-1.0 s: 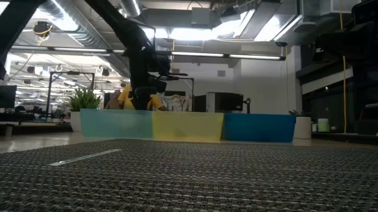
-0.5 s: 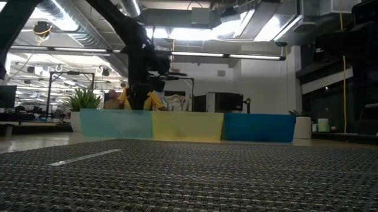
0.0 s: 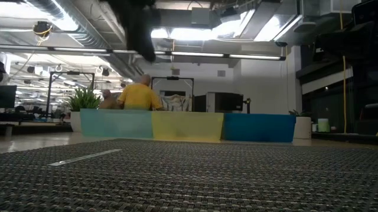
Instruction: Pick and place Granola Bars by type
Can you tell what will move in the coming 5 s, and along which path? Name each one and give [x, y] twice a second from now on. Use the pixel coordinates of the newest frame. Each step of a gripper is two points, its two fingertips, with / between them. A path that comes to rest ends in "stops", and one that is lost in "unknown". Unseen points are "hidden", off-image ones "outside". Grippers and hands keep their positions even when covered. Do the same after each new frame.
robot's left gripper: [152, 65]/[154, 62] [150, 6]/[150, 6] [106, 2]/[106, 2] [92, 19]/[92, 19] [93, 45]/[93, 45] [97, 50]/[97, 50] stops

